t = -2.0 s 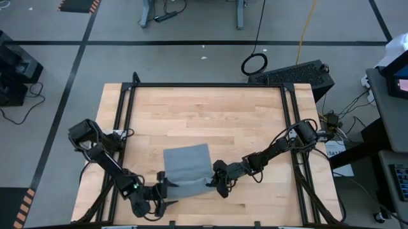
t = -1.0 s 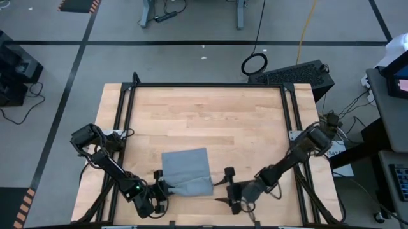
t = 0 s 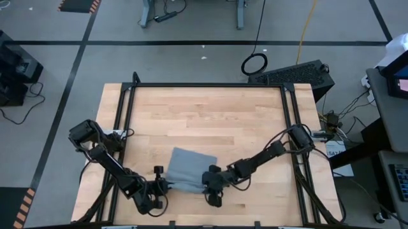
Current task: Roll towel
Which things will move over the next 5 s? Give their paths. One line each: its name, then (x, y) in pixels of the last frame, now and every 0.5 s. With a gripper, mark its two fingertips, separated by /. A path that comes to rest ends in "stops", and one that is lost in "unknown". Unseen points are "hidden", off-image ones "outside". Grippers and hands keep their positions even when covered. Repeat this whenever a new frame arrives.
blue-grey towel: (190, 171) (190, 173) (189, 174) (189, 173) (190, 172) (190, 169) (188, 166) (187, 165) (188, 167) (193, 175) (196, 179)
robot's left gripper: (173, 185)/(173, 186) (166, 184)/(166, 192) (167, 193)/(166, 204) (174, 184)/(173, 197) (175, 182)/(174, 190) (175, 184)/(175, 185) (177, 181)/(177, 181) (175, 181)/(175, 181) (175, 181)/(175, 181) (176, 198)/(175, 199) (178, 188)/(177, 194)
robot's right gripper: (204, 193)/(204, 192) (205, 191)/(205, 191) (204, 190)/(204, 190) (204, 190)/(204, 189) (203, 189)/(204, 188) (208, 196)/(208, 189) (210, 194)/(209, 183) (206, 183)/(205, 173) (207, 179)/(206, 170) (216, 200)/(215, 199) (219, 200)/(219, 200)

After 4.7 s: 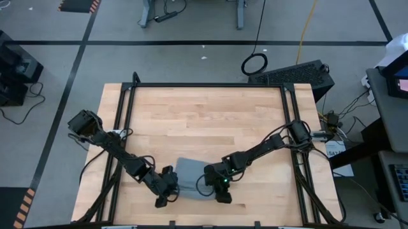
robot's left gripper: (177, 192)/(176, 194) (176, 186)/(175, 194) (176, 191)/(174, 202) (182, 188)/(182, 192) (184, 191)/(184, 192) (184, 190)/(184, 190) (181, 187)/(181, 187) (178, 188)/(178, 191) (176, 185)/(173, 194) (177, 195)/(175, 204) (177, 182)/(176, 196)
robot's right gripper: (217, 199)/(217, 198) (218, 199)/(218, 199) (216, 197)/(216, 197) (216, 196)/(216, 196) (221, 196)/(220, 190) (219, 197)/(218, 187) (213, 191)/(213, 185) (211, 192)/(211, 192) stops

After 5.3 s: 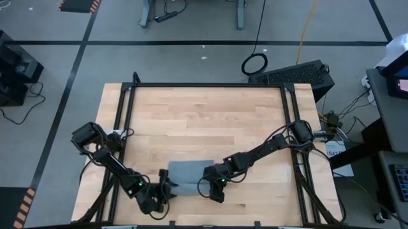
blue-grey towel: (191, 178) (192, 179) (192, 179) (192, 179) (190, 181) (189, 184) (189, 184) (189, 184) (189, 186) stops
robot's left gripper: (178, 184)/(177, 194) (176, 189)/(176, 191) (177, 190)/(177, 192) (176, 190)/(176, 193) (175, 193)/(174, 196) (169, 192)/(168, 201) (172, 196)/(170, 207) (178, 191)/(177, 200) (178, 198)/(178, 199) stops
robot's right gripper: (210, 192)/(210, 191) (213, 194)/(212, 187) (206, 201)/(205, 189) (208, 195)/(208, 183) (207, 194)/(207, 191) (206, 195)/(207, 195) (205, 197)/(205, 197) (204, 196)/(205, 196) (206, 199)/(206, 195) (212, 205)/(212, 193) (204, 203)/(205, 190)

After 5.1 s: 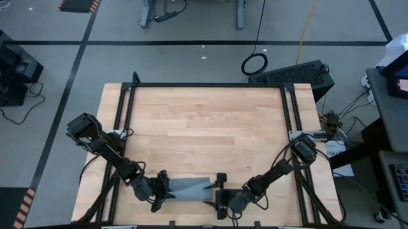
robot's left gripper: (175, 196)/(175, 198) (175, 196)/(175, 197) (172, 193)/(171, 198) (169, 187)/(167, 199) (170, 186)/(168, 198) (171, 187)/(171, 191) (173, 196)/(172, 197) (175, 195)/(175, 195) stops
robot's right gripper: (203, 201)/(204, 189) (204, 200)/(204, 189) (204, 194)/(204, 193) (201, 194)/(201, 193) (201, 194)/(201, 194) (201, 196)/(202, 194) (210, 199)/(210, 191) (211, 207)/(211, 193) (208, 205)/(209, 195) (199, 198)/(199, 197) (202, 193)/(202, 193)

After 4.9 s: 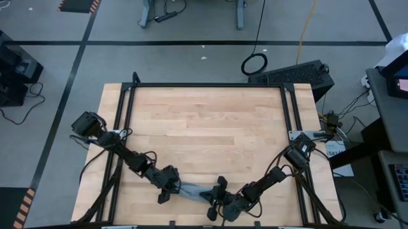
robot's left gripper: (178, 192)/(178, 193) (174, 195)/(171, 203) (183, 193)/(182, 201) (183, 192)/(183, 193) (186, 188)/(186, 190) (182, 192)/(181, 194) (181, 189)/(181, 191) (181, 178)/(181, 180) (184, 163)/(184, 165) (183, 152)/(183, 153) (178, 147)/(178, 147)
robot's right gripper: (201, 193)/(201, 193) (201, 193)/(201, 193) (201, 192)/(201, 192) (200, 196)/(200, 196) (194, 190)/(194, 190) (194, 189)/(194, 189) (195, 188)/(195, 188) (205, 181)/(205, 181) (237, 172)/(237, 172) (245, 164)/(245, 164) (244, 155)/(244, 155)

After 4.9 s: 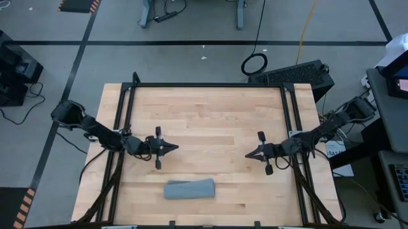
robot's left gripper: (179, 147)/(179, 148) (175, 146)/(175, 147) (173, 148)/(173, 148) (167, 145)/(167, 145) (161, 143)/(161, 144) (158, 137)/(158, 137) stops
robot's right gripper: (245, 157)/(245, 157) (244, 151)/(244, 151) (247, 149)/(247, 149) (252, 149)/(252, 149) (257, 147)/(257, 147) (257, 141)/(257, 141) stops

